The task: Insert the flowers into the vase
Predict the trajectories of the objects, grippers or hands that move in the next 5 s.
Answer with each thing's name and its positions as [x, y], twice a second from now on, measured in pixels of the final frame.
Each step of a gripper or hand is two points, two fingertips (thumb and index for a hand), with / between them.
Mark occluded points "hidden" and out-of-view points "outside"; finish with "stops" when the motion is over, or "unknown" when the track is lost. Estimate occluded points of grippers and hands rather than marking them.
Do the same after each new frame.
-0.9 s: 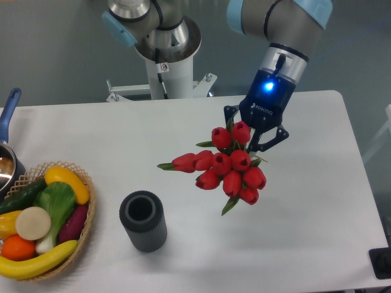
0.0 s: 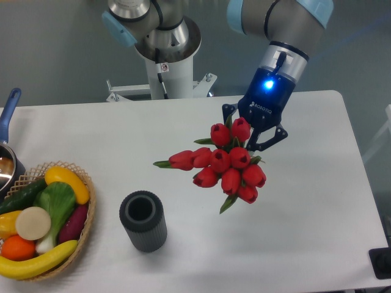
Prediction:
red tulip bouquet: [224, 162] [200, 152] [155, 147] [124, 153] [105, 162] [108, 177] [113, 195] [115, 201] [121, 207] [130, 211] [138, 211]
gripper: [240, 166]/[230, 161] [219, 169]/[209, 162] [173, 173]/[165, 164] [142, 178]/[134, 169] [124, 189]/[117, 178] [122, 196]/[116, 185] [128, 210]/[122, 200] [127, 213]/[121, 202] [129, 214]/[123, 204] [139, 218]/[130, 204] [156, 224]/[135, 192]

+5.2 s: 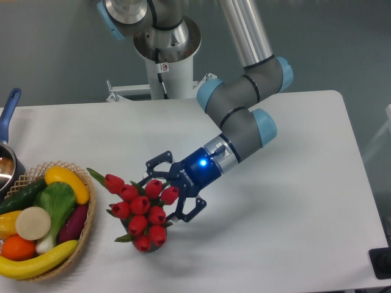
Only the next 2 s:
red tulip bouquet: [141, 211] [141, 211] [140, 209] [138, 200] [140, 193]
dark grey ribbed vase: [144, 222] [144, 222] [144, 221] [145, 216] [145, 208]
human hand: outside outside [143, 257]/[180, 230] [131, 249]/[163, 230] [135, 269]/[149, 272]
gripper: [160, 224]/[138, 190] [178, 213]/[152, 182] [232, 203]/[200, 178] [327, 153]/[286, 142] [352, 92]/[317, 76]

